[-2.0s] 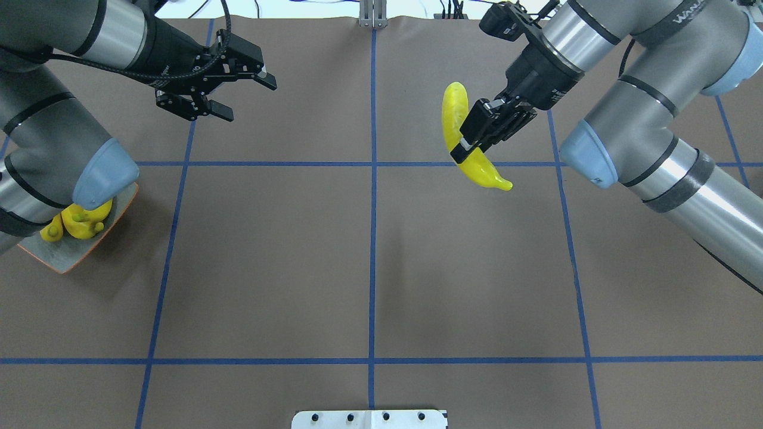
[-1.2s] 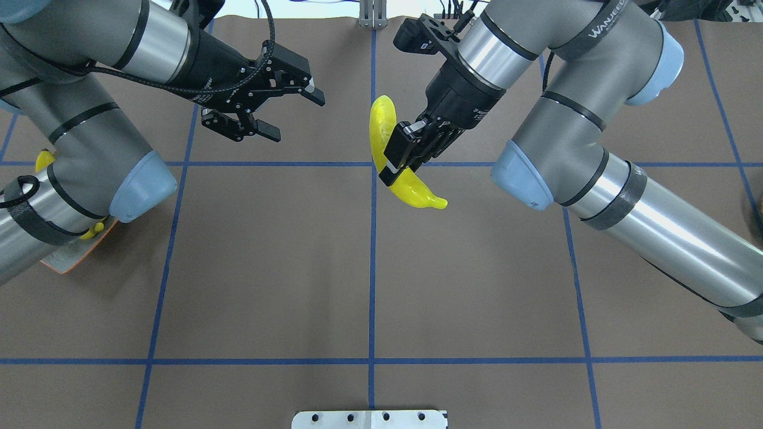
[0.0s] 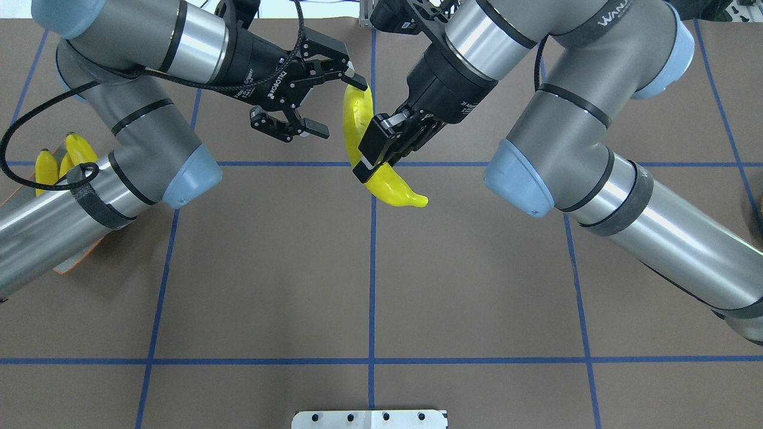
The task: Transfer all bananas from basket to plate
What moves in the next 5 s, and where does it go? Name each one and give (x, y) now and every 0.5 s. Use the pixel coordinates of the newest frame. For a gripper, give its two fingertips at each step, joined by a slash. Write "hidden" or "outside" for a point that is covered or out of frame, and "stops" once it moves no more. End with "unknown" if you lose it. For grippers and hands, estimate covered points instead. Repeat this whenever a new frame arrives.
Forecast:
yellow banana: (374, 153) (374, 151) (375, 151) (378, 155) (381, 154) (338, 149) (271, 142) (163, 148) (41, 159) (16, 169) (20, 179)
robot's left gripper: (331, 130)/(364, 86) (347, 130)/(377, 83) (355, 131)/(384, 88) (369, 125)/(384, 102) (370, 125)/(385, 103) (362, 128)/(376, 108) (290, 125)/(303, 108) (143, 116)/(155, 102) (42, 135)/(51, 121) (22, 154)/(31, 140) (26, 160)/(36, 146)
robot's right gripper: (361, 177)/(378, 171) (360, 176)/(377, 169) (361, 176)/(378, 169) (361, 176)/(378, 169) (357, 169)/(391, 154) (378, 160)/(414, 144) (437, 146)/(469, 136) (464, 140)/(497, 133) (473, 130)/(509, 130) (477, 123)/(514, 127) (477, 121)/(515, 126)

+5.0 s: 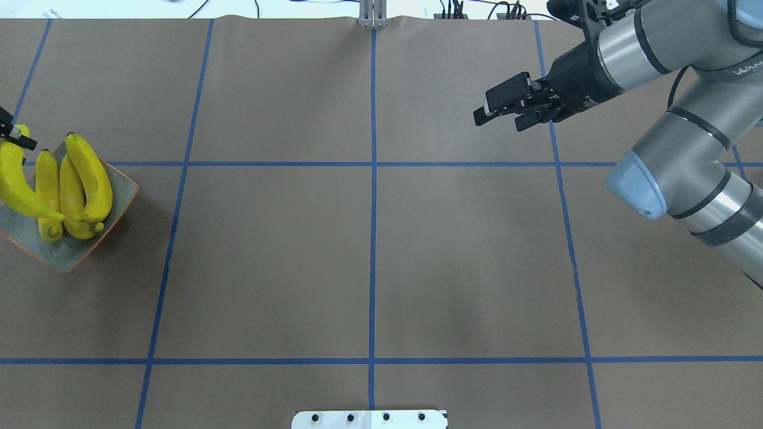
yellow banana: (20, 180) (32, 190) (44, 200) stops
robot's left gripper: (27, 161)/(37, 147) (42, 170)/(53, 156) (53, 177)/(64, 165) (52, 180)/(63, 168) (48, 181)/(64, 165) (34, 180)/(58, 153) outside/(22, 116) outside outside outside outside
robot's right gripper: (478, 121)/(515, 126) (477, 120)/(516, 126) (477, 119)/(515, 126) (477, 119)/(516, 126) (478, 120)/(516, 127) (477, 120)/(515, 127) (478, 118)/(516, 125) (539, 106)/(577, 115) (618, 83)/(659, 89) (716, 78)/(762, 77) outside

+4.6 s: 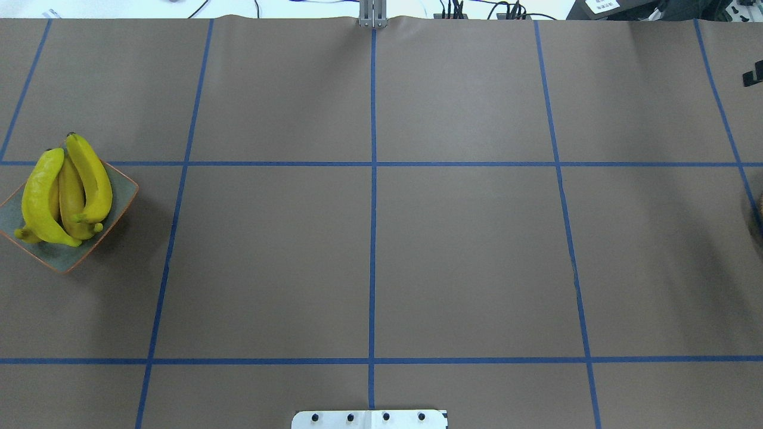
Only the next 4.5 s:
robot's right gripper: (744, 79)/outside outside outside outside outside outside stops

